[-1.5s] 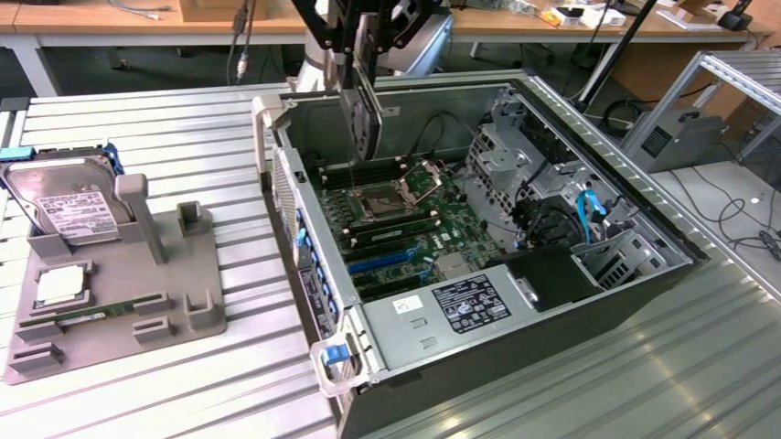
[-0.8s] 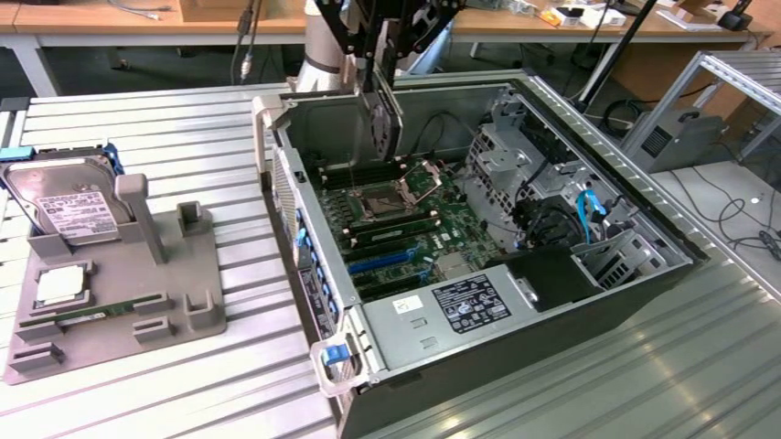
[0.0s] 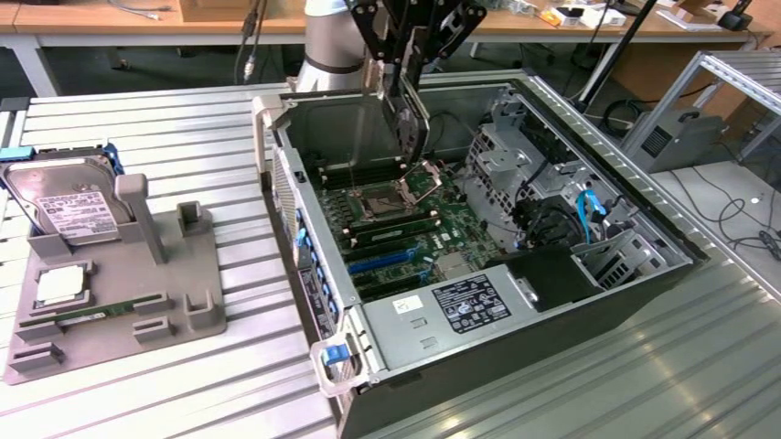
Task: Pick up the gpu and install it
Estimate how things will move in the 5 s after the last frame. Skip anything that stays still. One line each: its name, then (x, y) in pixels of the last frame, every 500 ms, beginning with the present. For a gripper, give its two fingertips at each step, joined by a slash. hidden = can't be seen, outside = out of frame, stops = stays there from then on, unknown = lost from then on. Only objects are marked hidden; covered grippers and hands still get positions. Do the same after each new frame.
graphics card with black fan: (403, 109) (422, 110) (440, 111) (449, 111) (456, 112) (461, 112) (460, 112) stops
black robot gripper: (394, 95)/(406, 94) (413, 97)/(425, 96) (432, 100)/(444, 98) (441, 101)/(453, 99) (447, 102)/(460, 100) stops

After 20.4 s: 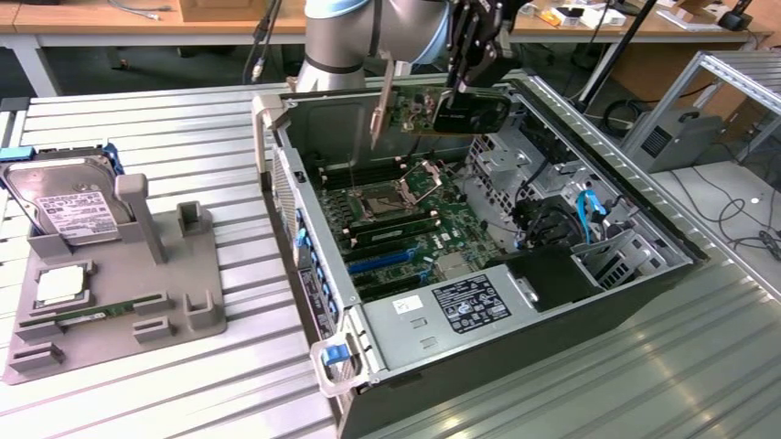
graphics card with black fan: (441, 110) (440, 110) (439, 110) (439, 111) (439, 111) (439, 112) (439, 112) (438, 116) (435, 120) (432, 124) (431, 130)
black robot gripper: (454, 105)/(450, 98) (454, 105)/(450, 98) (454, 105)/(450, 98) (454, 106)/(450, 98) (454, 106)/(450, 99) (454, 107)/(450, 100) (454, 107)/(449, 100) (452, 110)/(447, 103) (449, 114)/(444, 107) (445, 119)/(441, 112) (445, 125)/(440, 118)

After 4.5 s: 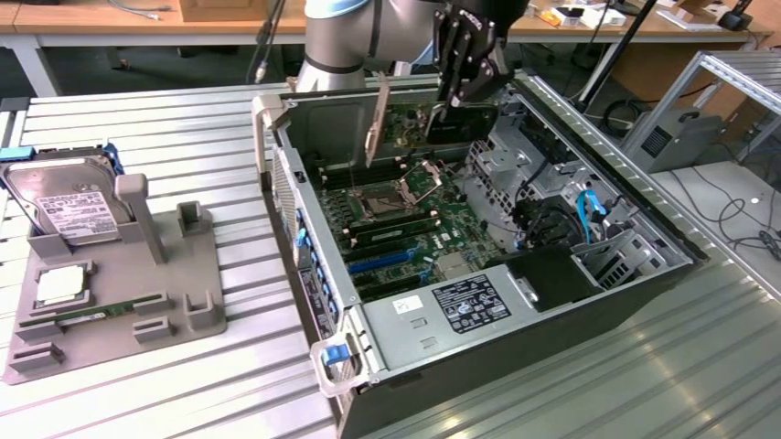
graphics card with black fan: (432, 124) (431, 130) (430, 135) (429, 140) (427, 145) (426, 153) (424, 162) (422, 171) (421, 179) (419, 186) (414, 194)
black robot gripper: (445, 119)/(441, 112) (445, 125)/(440, 118) (444, 131)/(439, 123) (443, 136)/(438, 129) (442, 142)/(437, 134) (440, 150)/(435, 142) (438, 159)/(433, 151) (436, 167)/(431, 160) (434, 176)/(429, 168) (432, 183)/(427, 175) (426, 191)/(421, 183)

